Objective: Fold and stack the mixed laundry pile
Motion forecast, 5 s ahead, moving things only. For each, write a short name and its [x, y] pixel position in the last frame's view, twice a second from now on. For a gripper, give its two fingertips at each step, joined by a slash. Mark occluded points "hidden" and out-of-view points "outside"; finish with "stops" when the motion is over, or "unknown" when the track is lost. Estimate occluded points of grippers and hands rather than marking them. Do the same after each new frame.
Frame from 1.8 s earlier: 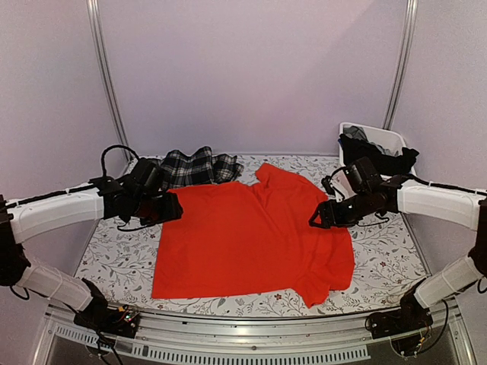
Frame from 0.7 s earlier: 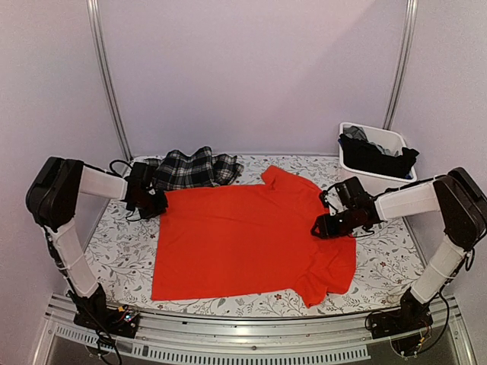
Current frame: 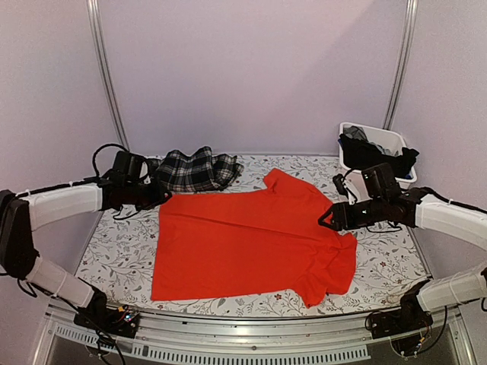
left gripper: [169, 199]/[171, 195] [164, 219]/[167, 213] [160, 238]/[163, 232] [155, 257]/[158, 250] [150, 277]/[154, 269] [146, 296]/[149, 288] [142, 297]/[144, 293] [139, 284]/[140, 280] [139, 274]/[141, 270] [142, 273]/[144, 269] [144, 271]/[147, 268]
right gripper: [321, 225]/[318, 221] [323, 240]/[321, 236] [325, 256]/[323, 251] [327, 271]/[325, 266] [329, 286]/[328, 282] [331, 301]/[330, 297] [331, 294]/[330, 290] [336, 282]/[334, 278] [335, 280]/[334, 276] [328, 308]/[326, 304] [319, 323]/[316, 318]

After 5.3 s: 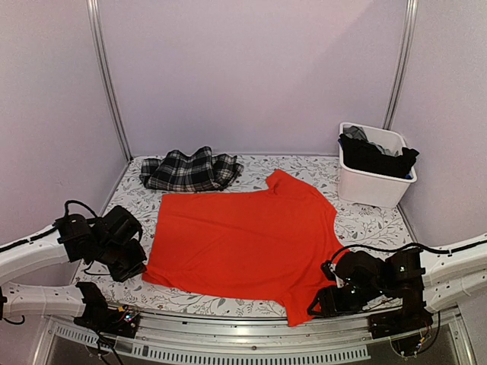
red t-shirt: [248, 246] [248, 246] [248, 240] [247, 233] [248, 231] [248, 230] [248, 230] [248, 230] [246, 231] stops
left gripper: [144, 271]/[146, 268] [144, 271]/[146, 268] [144, 264]/[146, 260] [145, 255]/[146, 252] [149, 248]/[151, 245] [151, 240]/[155, 235] [144, 260]/[153, 252] [146, 268]/[151, 262] [140, 267]/[143, 263] [156, 242]/[161, 236] [234, 256]/[241, 248]
right gripper: [311, 316]/[307, 310] [314, 313]/[311, 309] [317, 286]/[315, 282] [322, 265]/[320, 262] [317, 253]/[315, 250] [320, 237]/[317, 232] [331, 255]/[327, 250] [335, 268]/[332, 264] [340, 270]/[338, 267] [335, 255]/[333, 251] [329, 244]/[325, 240]

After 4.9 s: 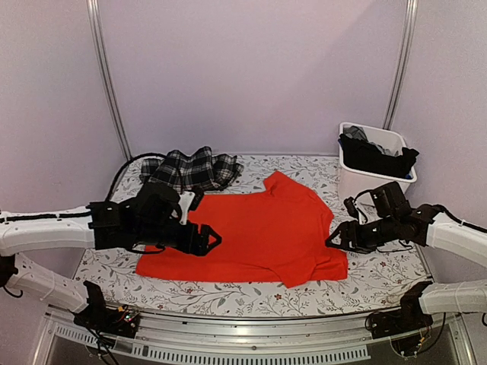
left gripper: [217, 245]/[221, 238] [282, 286]/[294, 276] [308, 291]/[316, 286] [293, 265]/[298, 261] [277, 240]/[281, 236] [272, 235]/[276, 230] [272, 236]/[276, 230] [275, 238]/[280, 233] [275, 242]/[280, 237] [273, 243]/[277, 239] [270, 243]/[273, 240]
right gripper: [328, 246]/[325, 242] [330, 239]/[327, 234] [330, 238]/[326, 232] [329, 242]/[325, 237] [328, 251]/[320, 244] [313, 252]/[304, 246] [299, 252]/[290, 246] [292, 254]/[286, 249] [290, 256]/[285, 251] [290, 253]/[287, 249] [292, 248]/[289, 244]

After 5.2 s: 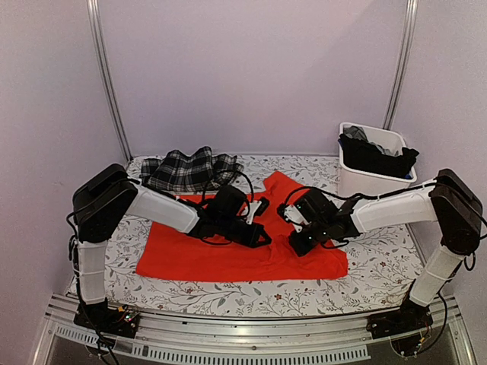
left gripper: [269, 243]/[272, 240] [264, 243]/[266, 240] [262, 242]/[264, 239] [260, 242]/[262, 239] [242, 236]/[246, 231] [195, 250]/[203, 242] [147, 265]/[167, 247] [163, 231]/[173, 224] [164, 189]/[170, 183] [151, 187]/[157, 180] [149, 190]/[156, 183]
right gripper: [293, 246]/[290, 242] [295, 231]/[292, 226] [295, 223]/[292, 218] [294, 223]/[291, 218] [301, 220]/[297, 214] [307, 244]/[301, 239] [312, 255]/[306, 251] [313, 230]/[308, 225] [293, 163]/[288, 157] [289, 181]/[284, 175] [291, 185]/[287, 181]

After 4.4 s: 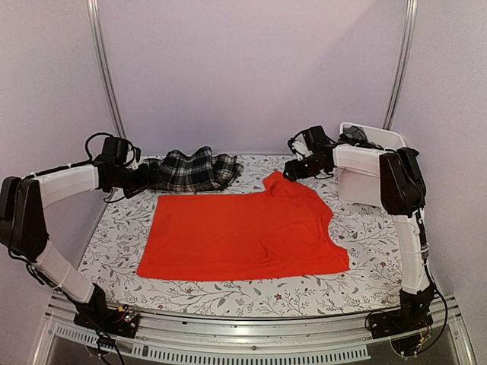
left gripper: [151, 186]/[157, 179] [149, 190]/[156, 182] [149, 193]/[157, 186] [154, 196]/[160, 190] [157, 196]/[162, 191] [160, 197]/[166, 192] [159, 198]/[165, 194] stops
right gripper: [288, 180]/[283, 174] [290, 184]/[286, 180] [292, 187]/[289, 184] [292, 187]/[289, 184] [293, 187]/[290, 184] [293, 187]/[290, 184] [293, 187]/[290, 184] [293, 187]/[290, 184] [294, 180]/[291, 176] stops

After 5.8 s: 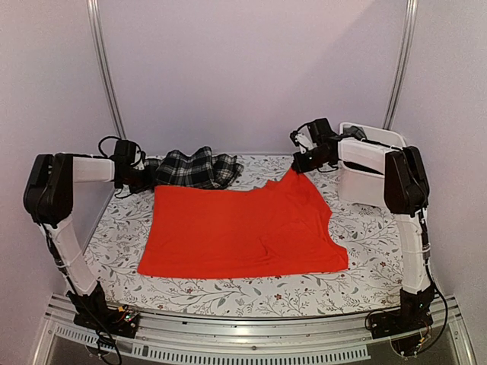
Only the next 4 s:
red t-shirt: [242, 229] [241, 233] [242, 238] stops
left gripper: [154, 188]/[156, 186] [153, 200]/[155, 198] [149, 210]/[151, 208] [149, 218]/[150, 215] [149, 222]/[151, 219] [168, 205]/[170, 200] [213, 177]/[216, 171] [252, 193]/[256, 188] [279, 205]/[284, 201]
right gripper: [295, 172]/[292, 168] [300, 184]/[298, 181] [305, 196]/[302, 193] [306, 207]/[304, 204] [306, 216]/[304, 213] [308, 210]/[304, 206] [312, 194]/[307, 189] [316, 204]/[311, 199] [319, 211]/[314, 207]

